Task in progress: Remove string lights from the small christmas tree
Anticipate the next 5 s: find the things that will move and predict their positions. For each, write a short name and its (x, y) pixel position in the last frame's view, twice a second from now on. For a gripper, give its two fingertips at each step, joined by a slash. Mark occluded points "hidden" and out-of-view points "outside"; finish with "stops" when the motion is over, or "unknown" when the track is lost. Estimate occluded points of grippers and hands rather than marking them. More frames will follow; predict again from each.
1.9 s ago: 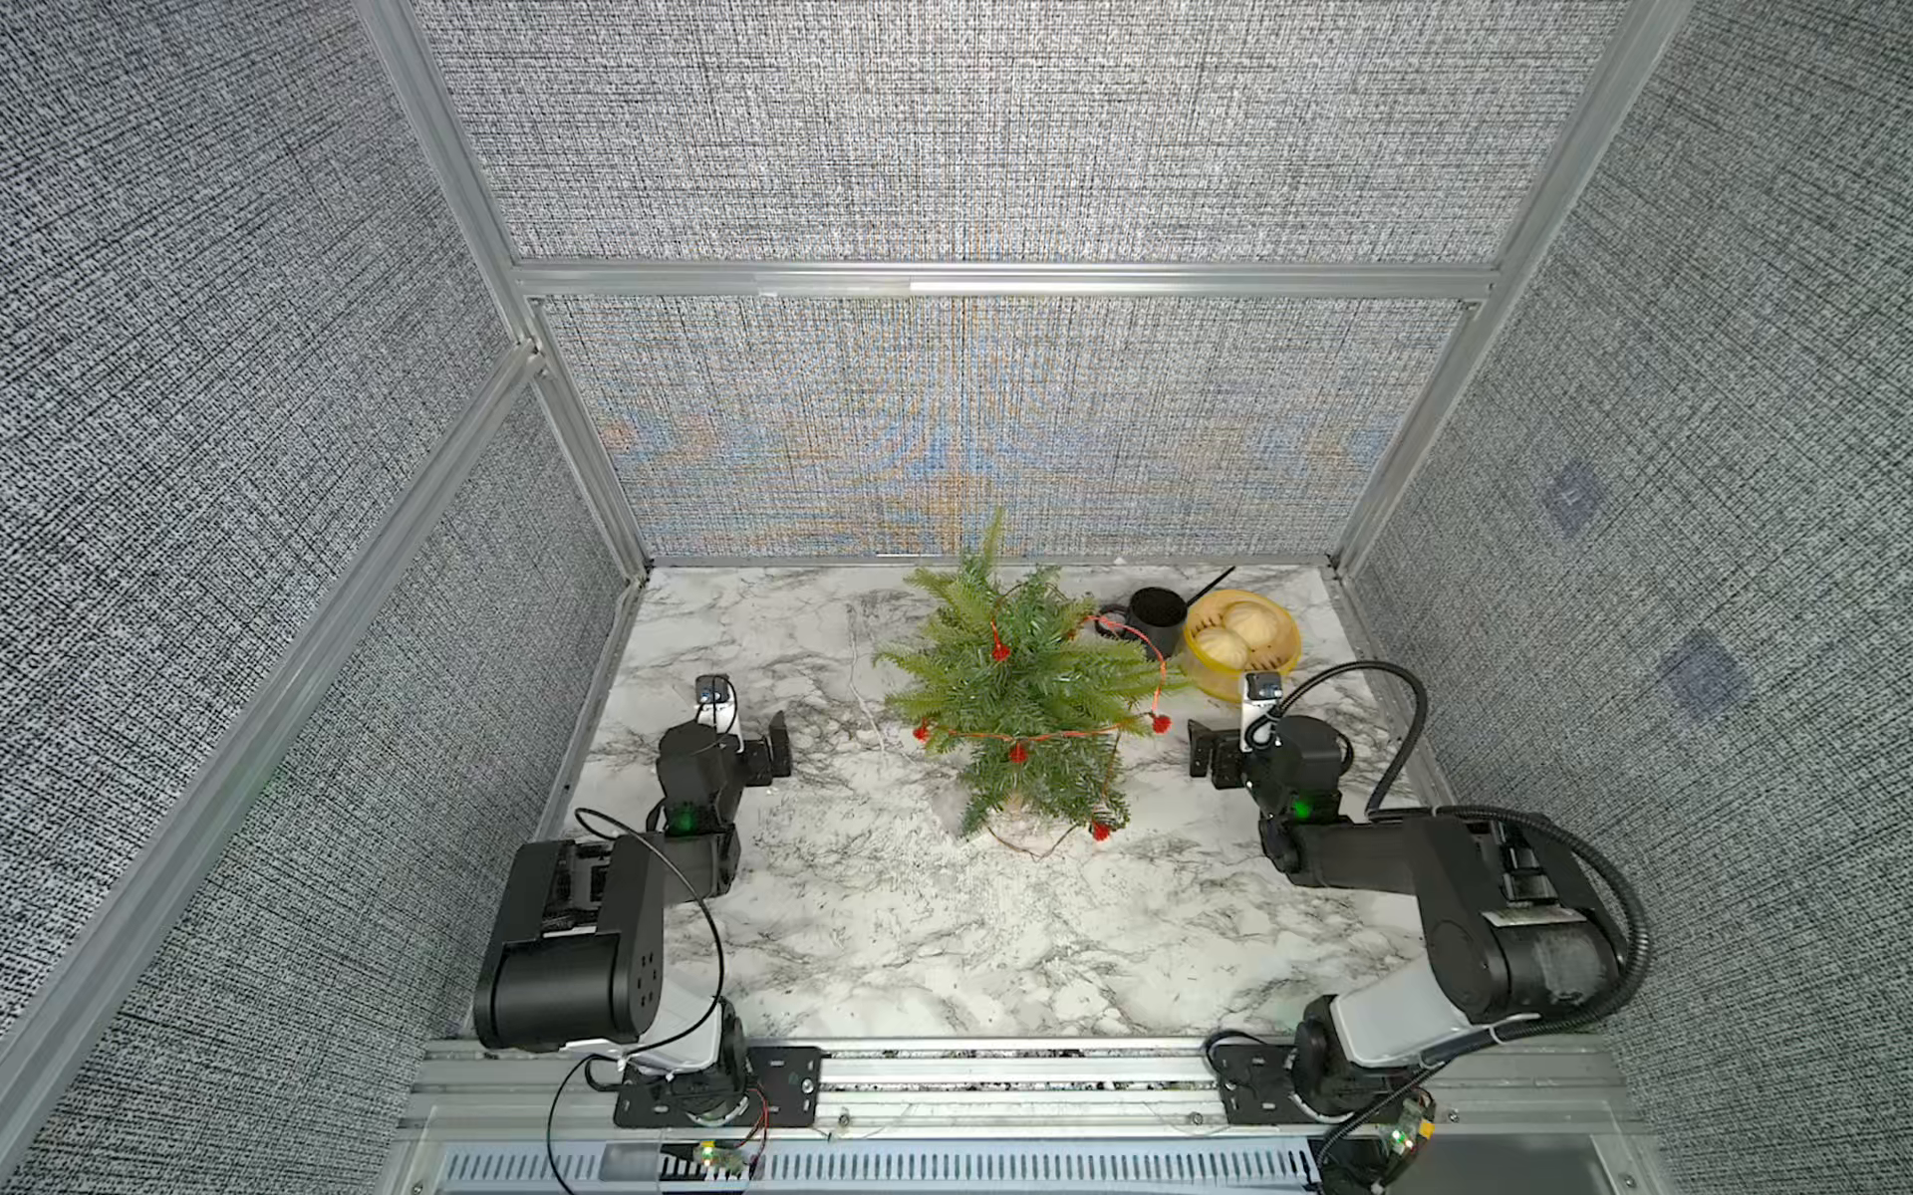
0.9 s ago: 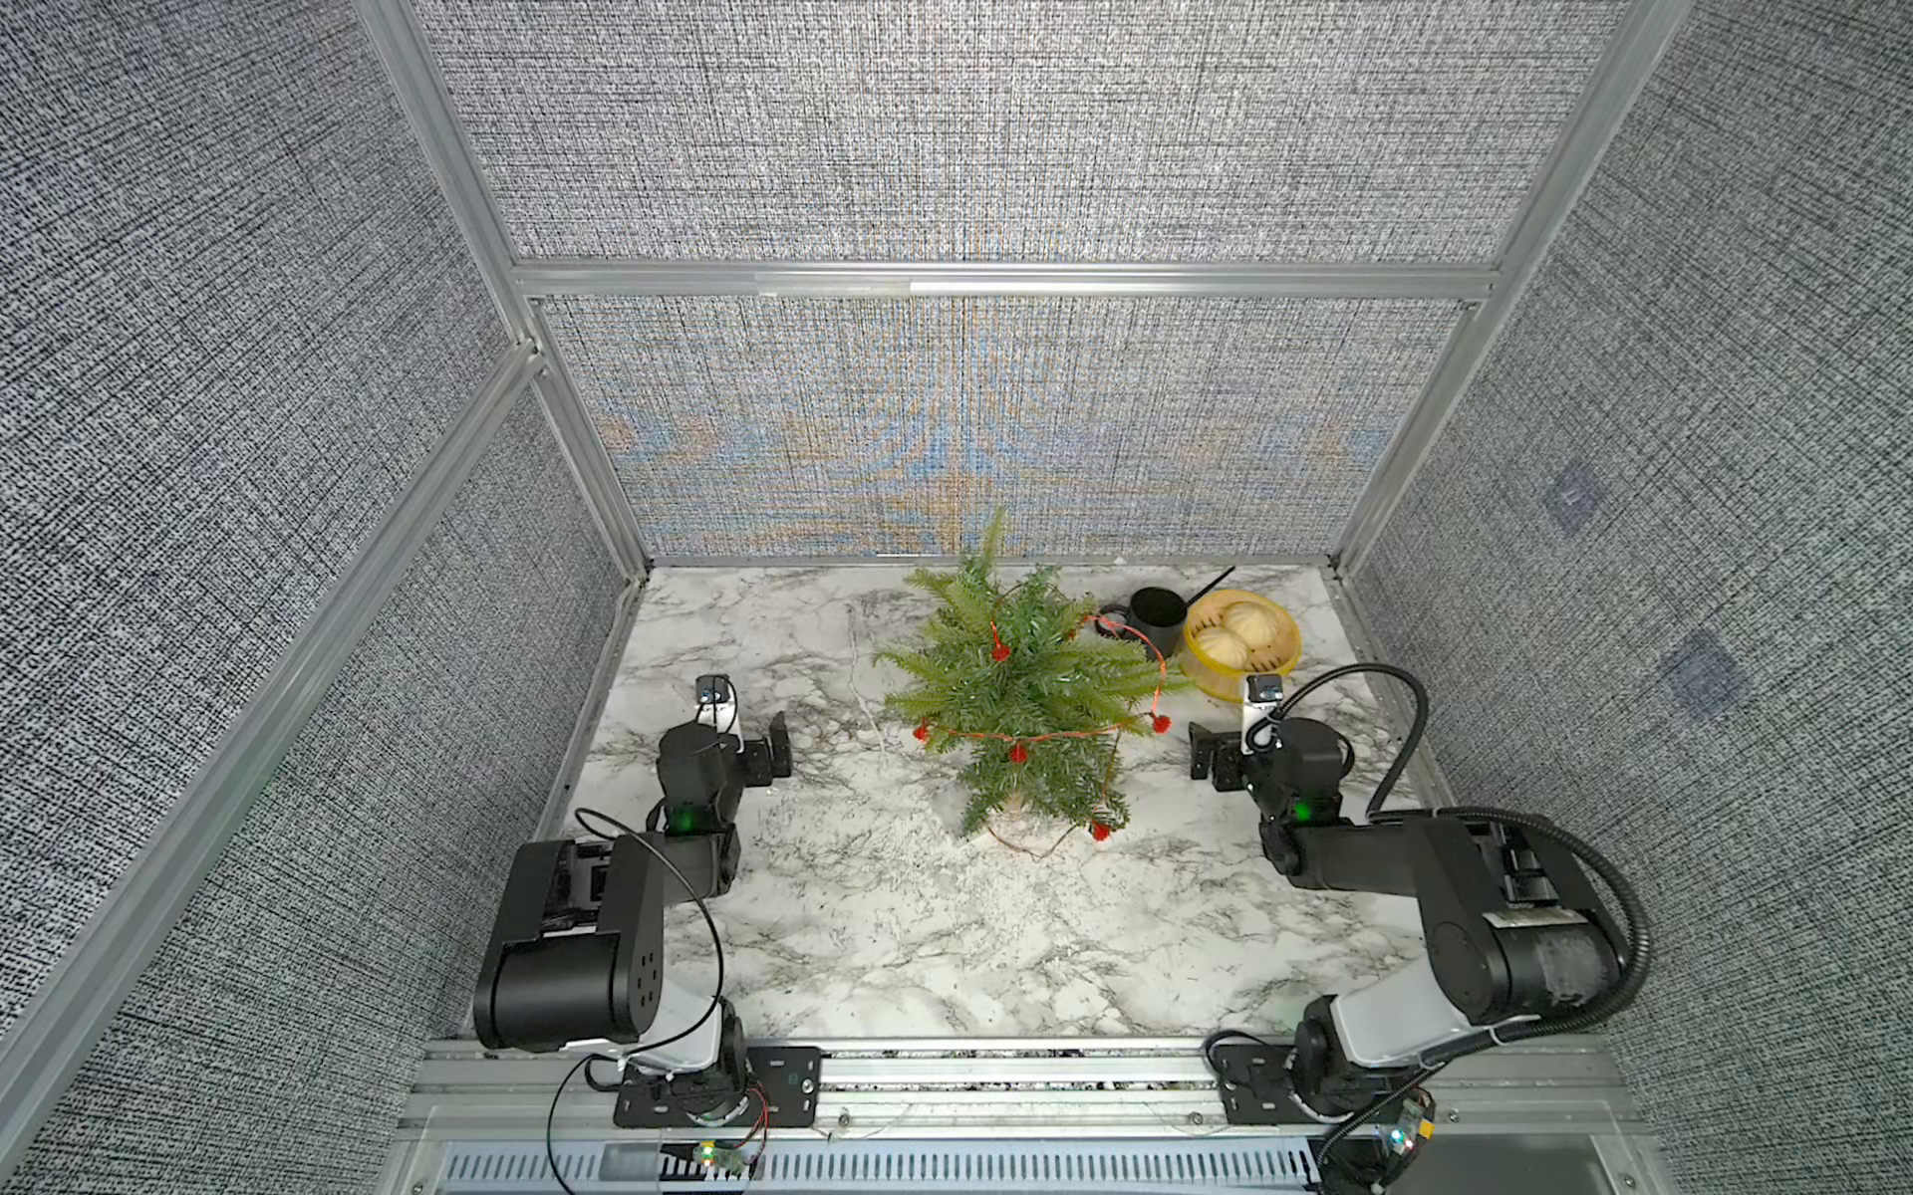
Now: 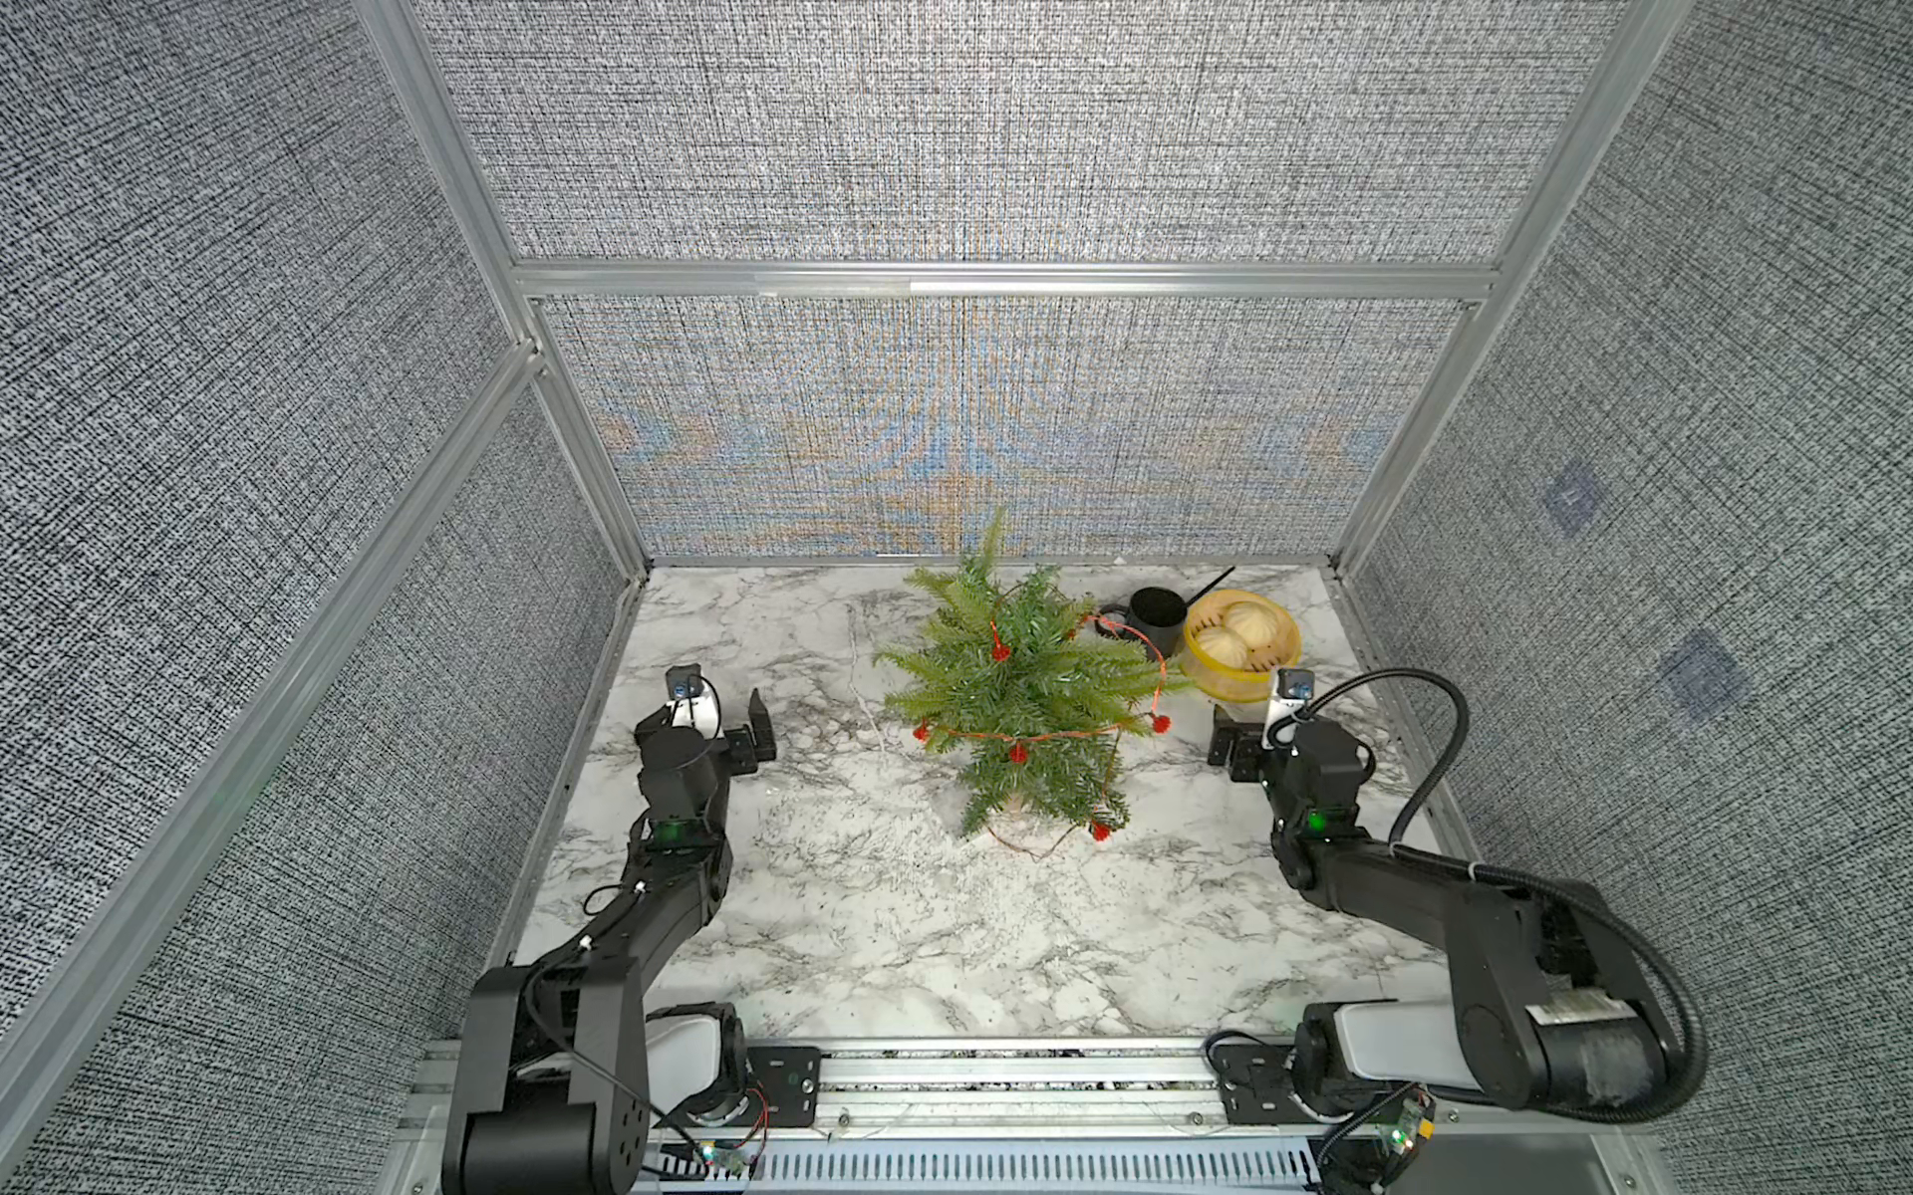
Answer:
robot's left gripper: (676, 705)/(755, 695) (694, 696)/(760, 684) (821, 657)/(860, 672) (904, 638)/(935, 660) (974, 638)/(992, 647) (988, 637)/(1005, 643) (984, 635)/(1002, 639) (989, 637)/(999, 639) (992, 637)/(994, 637) (1001, 628)/(1002, 628) (1011, 600)/(1013, 600)
robot's right gripper: (1219, 709)/(1294, 712) (1210, 679)/(1277, 684) (1199, 711)/(1253, 698) (1184, 729)/(1222, 705) (1173, 733)/(1214, 707) stops

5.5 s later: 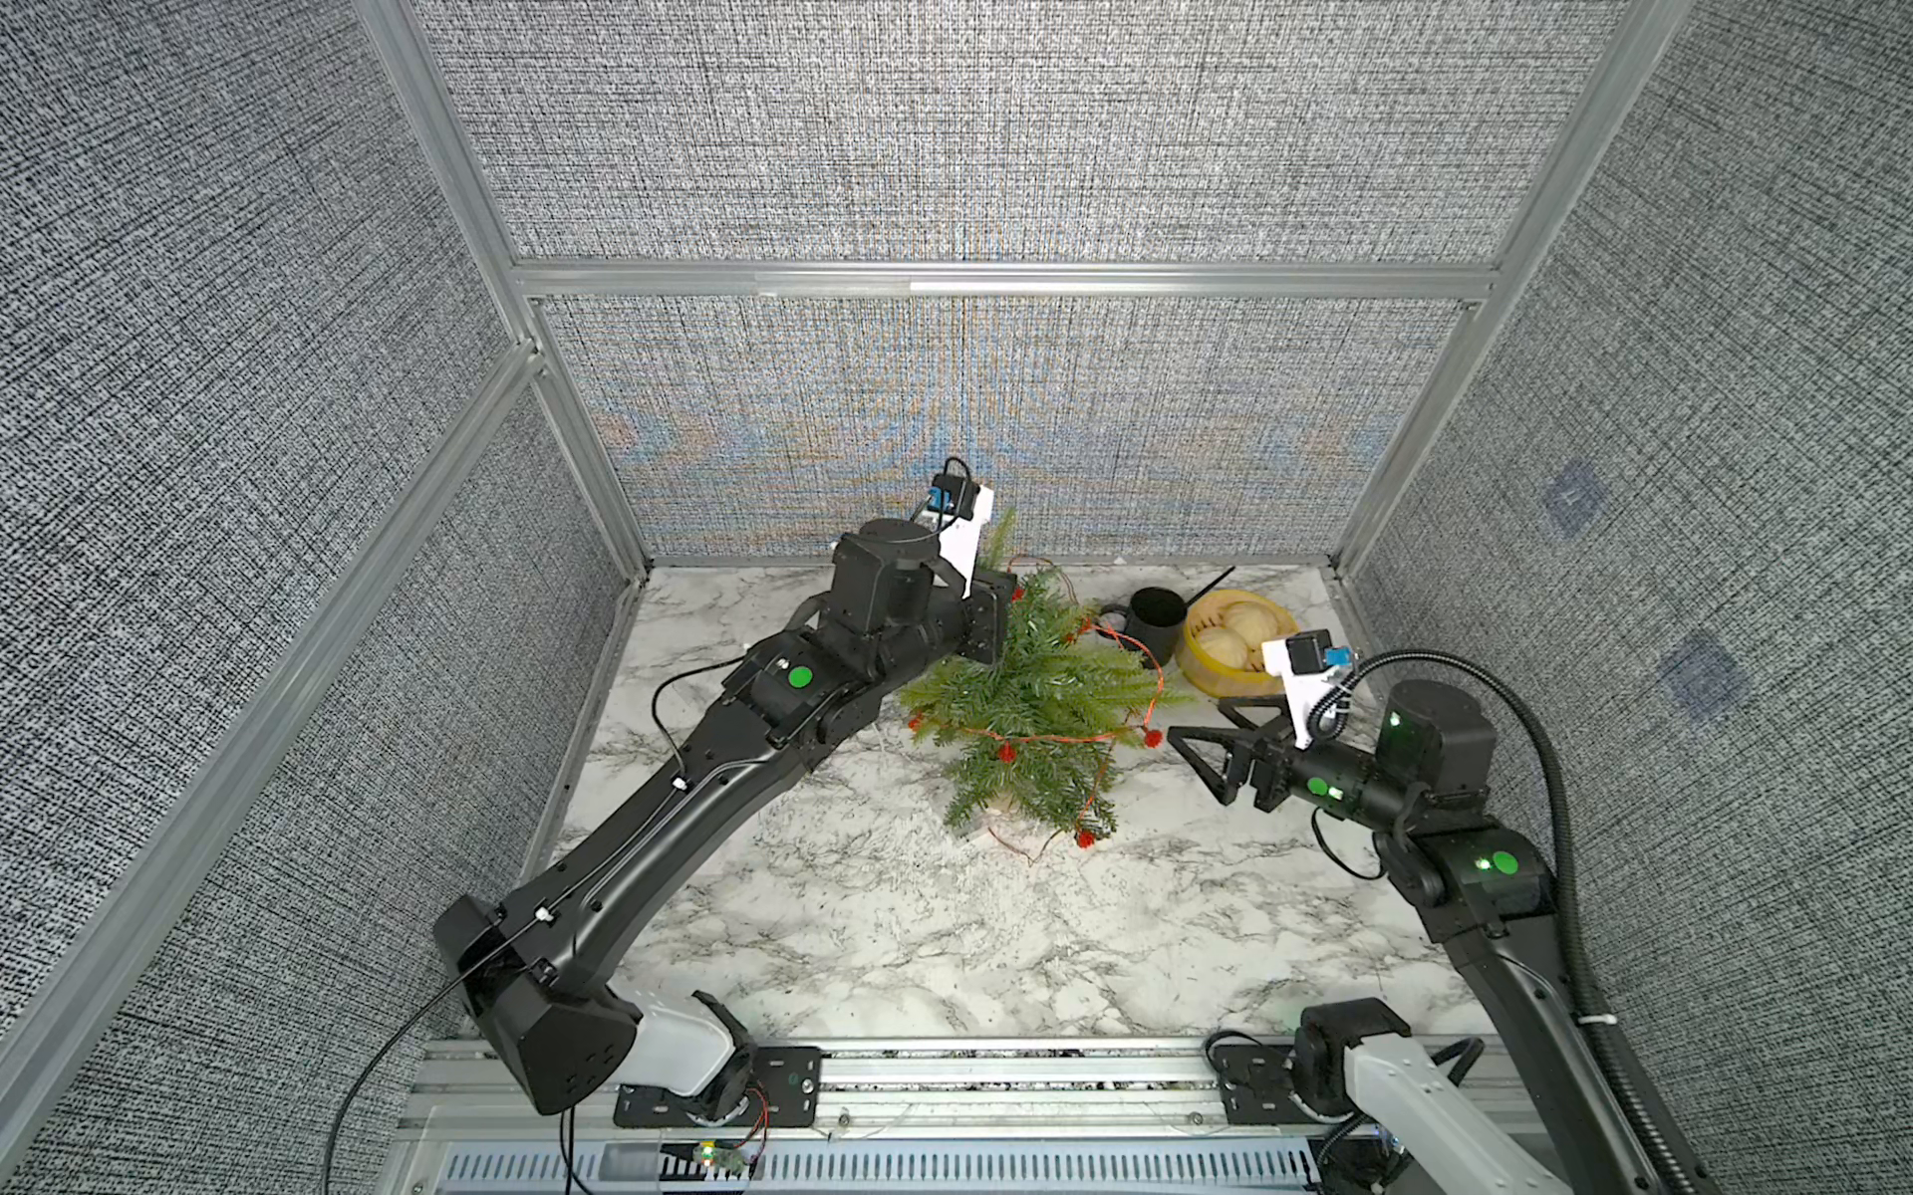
red string lights: (1049, 720) (1052, 708) (1055, 701) (1050, 697) (1052, 696) (1054, 696) (1055, 698) (1057, 698) (1061, 699) (1075, 696) (1086, 702)
robot's left gripper: (1008, 579)/(1010, 579) (1016, 554)/(1018, 554) (1030, 528)/(1032, 529) (1044, 513)/(1046, 514) (1067, 512)/(1069, 513) (1085, 512)/(1087, 513) (1084, 518)/(1085, 519) (1056, 513)/(1098, 539) (1003, 551)/(1058, 584) (962, 644)/(1011, 673) (952, 691)/(992, 711)
robot's right gripper: (1170, 732)/(1216, 705) (1168, 723)/(1215, 696) (1164, 708)/(1208, 681) (1159, 670)/(1203, 644) (1136, 614)/(1174, 588) (1098, 564)/(1114, 542) (1103, 558)/(1106, 553) (1112, 552)/(1112, 551) (1134, 545)/(1135, 544) (1174, 537)/(1175, 536) (1197, 543)/(1198, 543)

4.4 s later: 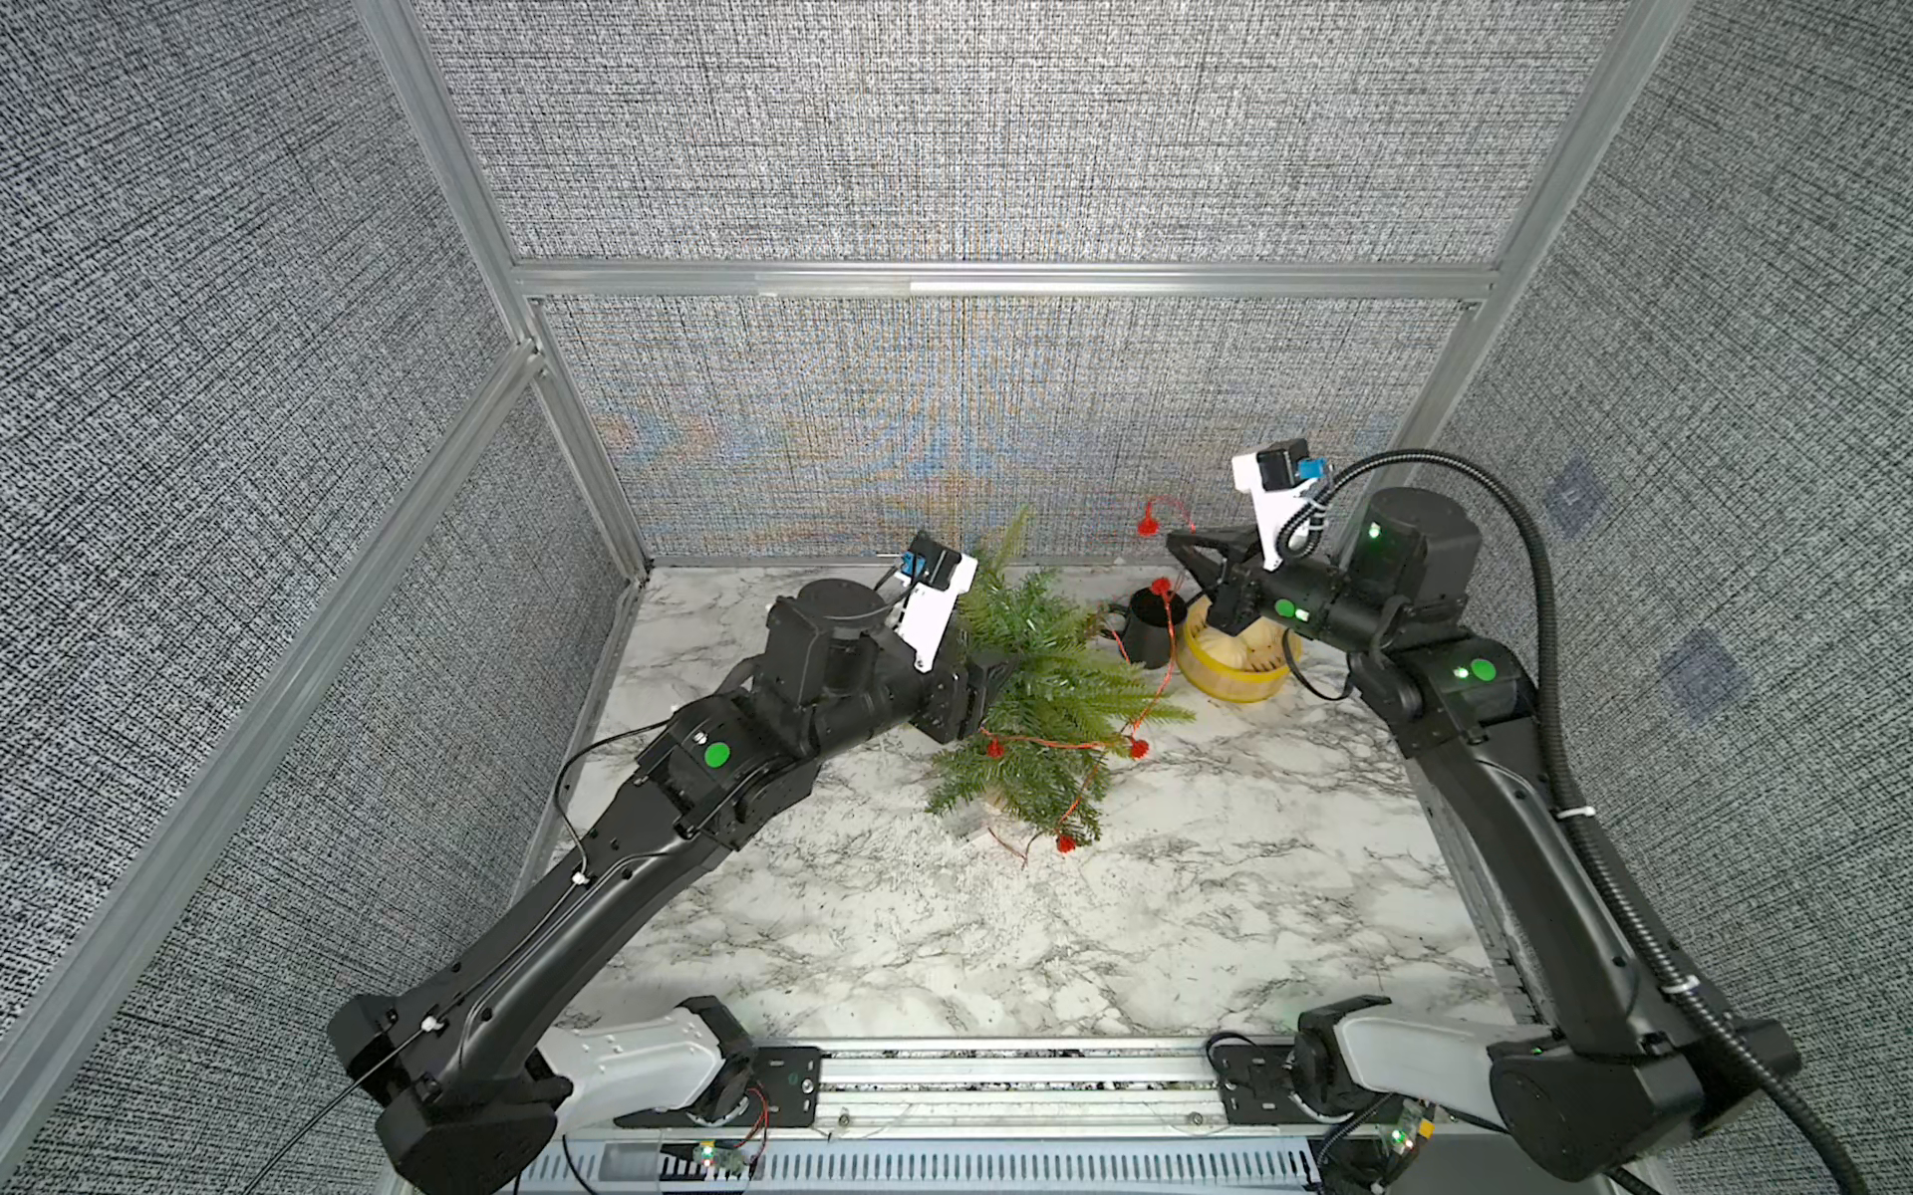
red string lights: (1073, 696) (1085, 699) (1093, 718) (1101, 736) (1105, 743) (1097, 733) (1096, 752) (1101, 796) (1096, 823) stops
robot's left gripper: (962, 631)/(1014, 661) (952, 688)/(992, 709) (936, 709)/(975, 725) (932, 730)/(970, 740) (942, 737)/(983, 745) (926, 738)/(970, 747) (903, 759)/(956, 764) (929, 763)/(980, 762) (929, 761)/(976, 756) (928, 754)/(971, 747) (945, 749)/(980, 743)
robot's right gripper: (1169, 539)/(1171, 538) (1194, 539)/(1195, 538) (1223, 577)/(1225, 576) (1237, 632)/(1238, 631) (1247, 660)/(1248, 659) (1225, 625)/(1226, 624) (1224, 652)/(1225, 651) (1209, 733)/(1210, 733) (1210, 787)/(1211, 786) (1190, 785)/(1190, 784) (1172, 773)/(1172, 773)

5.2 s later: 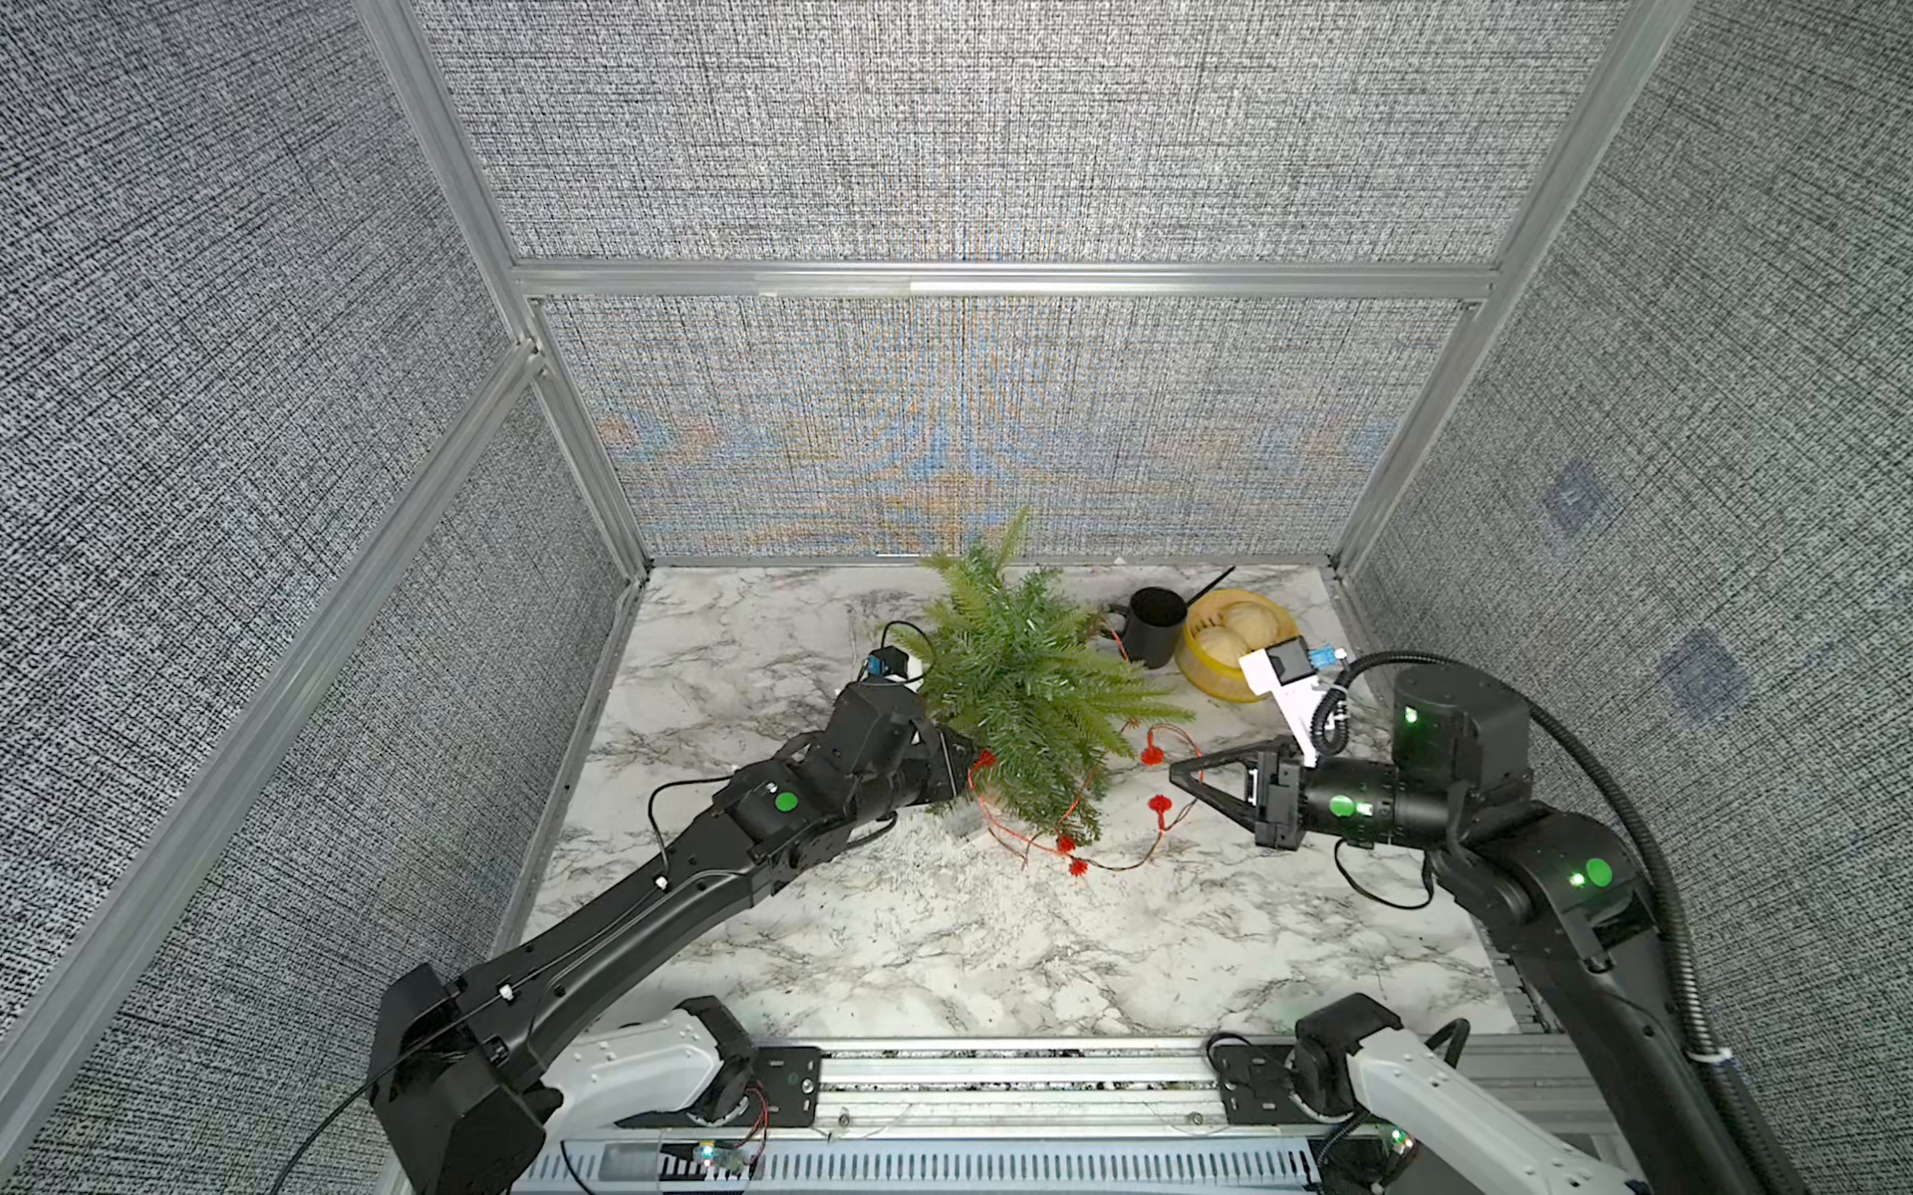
red string lights: (1082, 816) (1067, 813) (1059, 813) (1061, 812) (1063, 809) (1067, 801) (1068, 786) (1070, 770) (1067, 751) stops
robot's left gripper: (946, 752)/(972, 748) (949, 744)/(954, 743) (941, 748)/(947, 747) (932, 750)/(966, 746) (911, 774)/(955, 769) (905, 764)/(964, 759) (916, 772)/(964, 765) (916, 759)/(961, 749) (917, 751)/(961, 741) (918, 757)/(952, 748) (933, 748)/(942, 745)
robot's right gripper: (1171, 772)/(1171, 771) (1155, 768)/(1156, 768) (1143, 769)/(1143, 769) (1145, 763)/(1145, 762) (1141, 759)/(1142, 758) (1142, 746)/(1142, 745) (1121, 721)/(1121, 720) (1141, 700)/(1140, 699) (1133, 653)/(1133, 652) stops

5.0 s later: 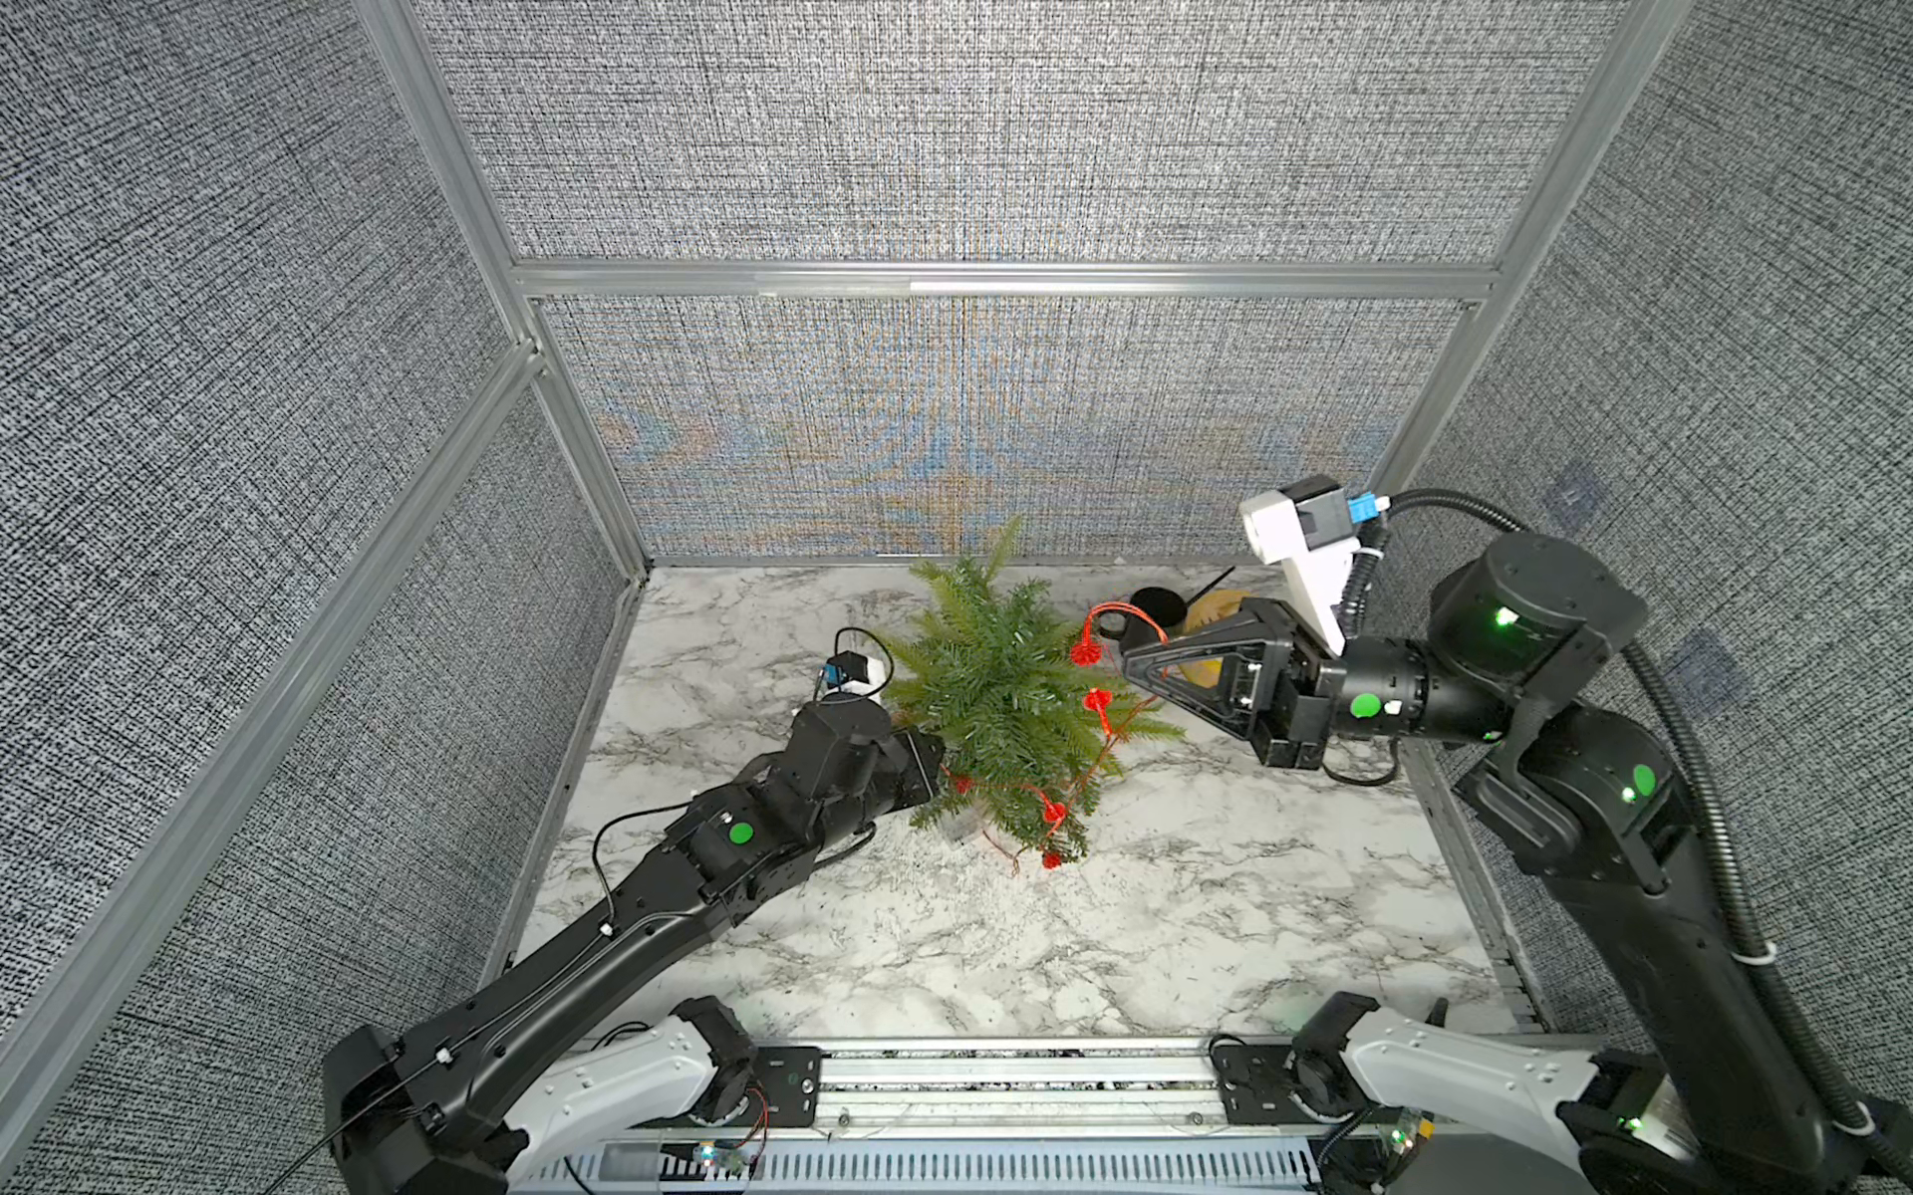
red string lights: (1055, 759) (1048, 761) (1029, 771) (994, 781) (956, 787) (921, 788) (903, 803) (895, 823) stops
robot's left gripper: (932, 747)/(942, 744) (925, 740)/(930, 739) (906, 736)/(908, 735) (874, 713)/(876, 713) (846, 694)/(847, 694) (830, 680)/(831, 680) (821, 673)/(823, 673) (820, 674)/(821, 674) (814, 677)/(816, 677) (809, 722)/(811, 722) (817, 706)/(818, 705)
robot's right gripper: (1125, 665)/(1125, 663) (1121, 667)/(1121, 666) (1098, 689)/(1097, 688) (1051, 722)/(1051, 721) (971, 763)/(971, 762) (893, 787)/(894, 786) (849, 820)/(850, 816) (849, 830)/(857, 803) (914, 817)/(926, 782) (948, 788)/(965, 754) (979, 764)/(998, 731)

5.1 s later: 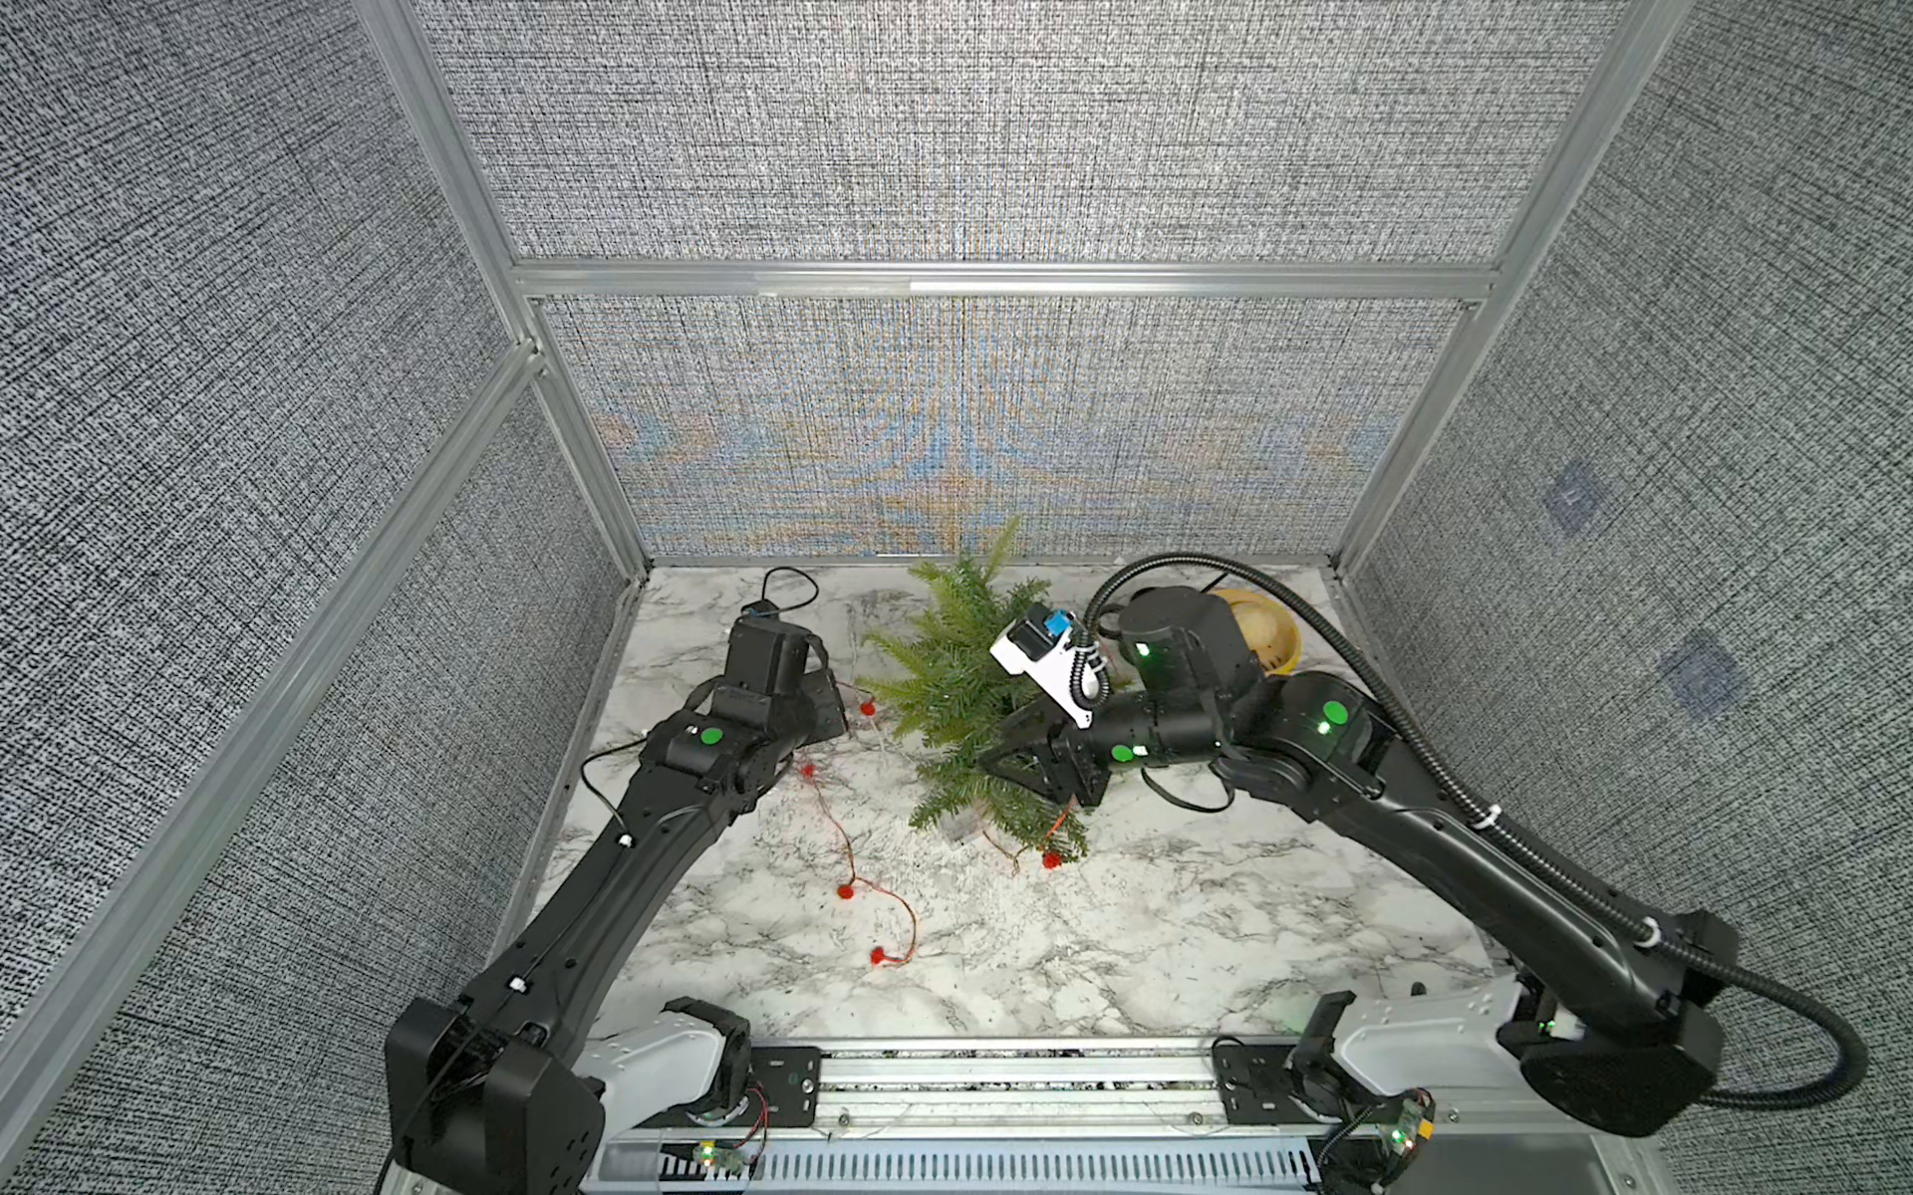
red string lights: (885, 825) (892, 797) (898, 770) (909, 732) (927, 699) (948, 660) (981, 632) (997, 625) (1007, 622) (1018, 613) (1032, 597)
robot's left gripper: (818, 698)/(819, 698) (813, 645)/(814, 645) (819, 588)/(821, 588) (837, 528)/(838, 528) (878, 483)/(879, 484) (919, 452)/(920, 452) (953, 426)/(954, 426) (979, 420)/(980, 420) (993, 420)/(994, 420) stops
robot's right gripper: (982, 762)/(1002, 729) (988, 743)/(1009, 712) (999, 727)/(1021, 697) (1057, 667)/(1083, 641) (1104, 608)/(1133, 593) (1104, 540)/(1133, 533) (1063, 499)/(1096, 490) (1022, 500)/(1054, 492) (982, 492)/(1012, 484) (1002, 480)/(1022, 476) (1061, 453)/(1062, 453)

